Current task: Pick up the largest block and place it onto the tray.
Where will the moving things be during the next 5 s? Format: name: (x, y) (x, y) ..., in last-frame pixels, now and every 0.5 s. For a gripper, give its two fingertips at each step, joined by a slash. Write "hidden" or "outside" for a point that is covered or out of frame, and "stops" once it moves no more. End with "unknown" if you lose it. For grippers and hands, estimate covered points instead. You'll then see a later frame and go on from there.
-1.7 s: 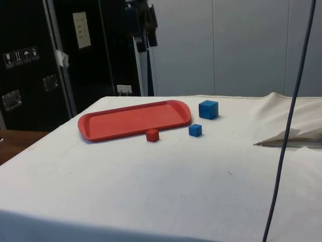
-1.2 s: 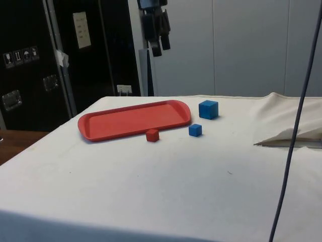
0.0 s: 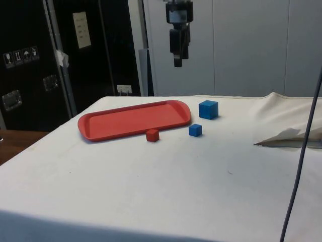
black robot gripper: (178, 66)/(185, 58) (183, 76)/(190, 67) (183, 85)/(192, 74) (189, 89)/(198, 78) (196, 91)/(206, 81) (201, 96)/(212, 86) (203, 101)/(216, 91) (203, 105)/(217, 95) (203, 108)/(217, 98) (200, 111)/(215, 100) (203, 111)/(214, 102)

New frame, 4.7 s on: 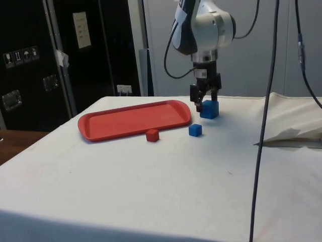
large blue block: (209, 109) (210, 109) (206, 107) (201, 100) (195, 94) (185, 89) (173, 85) (159, 88) (143, 95) (135, 104) (135, 109)
black robot gripper: (199, 111)/(214, 101) (205, 111)/(214, 103) (201, 109)/(210, 101) (196, 103)/(206, 95) (190, 96)/(200, 88) (180, 91)/(190, 83) (169, 87)/(178, 79) (154, 91)/(163, 82) (138, 99)/(148, 90) (130, 107)/(140, 98) (128, 110)/(142, 100)

